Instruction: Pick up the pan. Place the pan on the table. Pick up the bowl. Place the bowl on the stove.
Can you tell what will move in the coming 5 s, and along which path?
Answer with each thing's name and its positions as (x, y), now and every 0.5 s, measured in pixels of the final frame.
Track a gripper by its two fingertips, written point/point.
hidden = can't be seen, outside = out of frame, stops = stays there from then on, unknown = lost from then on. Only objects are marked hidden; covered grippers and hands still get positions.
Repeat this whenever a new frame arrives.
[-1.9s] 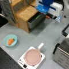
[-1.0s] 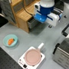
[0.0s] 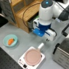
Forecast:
pink pan with white handle: (33, 56) (33, 56) (33, 56) (33, 56) (33, 56) (33, 56) (33, 56) (33, 56) (33, 56) (33, 55) (33, 52)
gripper: (40, 34)/(47, 39) (40, 36)/(46, 42) (39, 39)/(45, 45) (37, 41)/(44, 47) (38, 42)/(46, 48) (37, 44)/(45, 49) (37, 44)/(45, 49) (37, 44)/(45, 49) (39, 45)/(42, 47) (40, 45)/(41, 46) (39, 42)/(40, 43)

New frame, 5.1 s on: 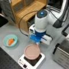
pink pan with white handle: (33, 51) (34, 48) (35, 45) (37, 43) (39, 40) (40, 40) (39, 41) (39, 41) stops
gripper: (39, 41)/(40, 42) (39, 37)/(41, 38) (40, 35)/(42, 36) (42, 32)/(44, 33) (45, 30)/(46, 31) (45, 31)/(46, 31) (45, 32)/(46, 33) (44, 33)/(46, 34) (44, 33)/(47, 34) (42, 31)/(49, 35) (43, 29)/(50, 33)

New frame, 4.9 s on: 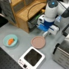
gripper: (43, 29)/(50, 34) (43, 27)/(50, 32) (40, 26)/(47, 31) (35, 25)/(43, 30) (27, 24)/(35, 30) (20, 24)/(28, 29) (14, 26)/(21, 31) (11, 27)/(18, 32) (6, 29)/(13, 33) (4, 30)/(11, 34) (5, 32)/(12, 35)

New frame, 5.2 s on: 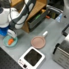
teal bowl: (10, 41) (10, 41) (10, 41) (12, 41) (14, 40) (16, 40) (17, 40) (18, 42) (20, 46) (21, 50) (22, 52)
orange toy carrot: (11, 42) (11, 42) (11, 42) (12, 42) (15, 41) (18, 41) (19, 41) (21, 43) (22, 47) (24, 51) (25, 53)
gripper: (6, 33)/(12, 37) (6, 35)/(13, 38) (7, 35)/(13, 39) (9, 37)/(11, 38) (11, 38)/(11, 38) (13, 38)/(13, 38) (14, 38)/(14, 38) (14, 39)/(15, 39) (17, 43)/(17, 43) (19, 47)/(19, 47) (20, 49)/(21, 49)

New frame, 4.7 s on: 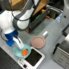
teal bowl: (22, 51) (23, 52) (23, 53) (24, 52) (25, 53) (25, 53) (26, 54) (28, 56) (29, 57) (30, 57) (30, 58)
orange toy carrot: (25, 53) (26, 53) (26, 54) (26, 54) (27, 55) (27, 55) (29, 57) (31, 59) (31, 59) (32, 60) (32, 60)
gripper: (20, 47)/(20, 48) (21, 49)/(21, 49) (21, 49)/(21, 49) (20, 48)/(20, 48) (21, 48)/(21, 48) (21, 48)/(21, 48) (23, 49)/(23, 49) (25, 51)/(25, 51) (25, 51)/(26, 51) (26, 52)/(26, 52) (25, 49)/(29, 54)

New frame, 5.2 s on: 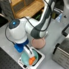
gripper: (25, 48)/(30, 54) (25, 42)/(30, 49) (28, 38)/(33, 45) (33, 35)/(39, 42) (39, 30)/(45, 36) (44, 25)/(51, 31) (44, 25)/(51, 29) (41, 28)/(48, 33) (41, 31)/(47, 36) (40, 33)/(47, 38) (41, 33)/(47, 38)

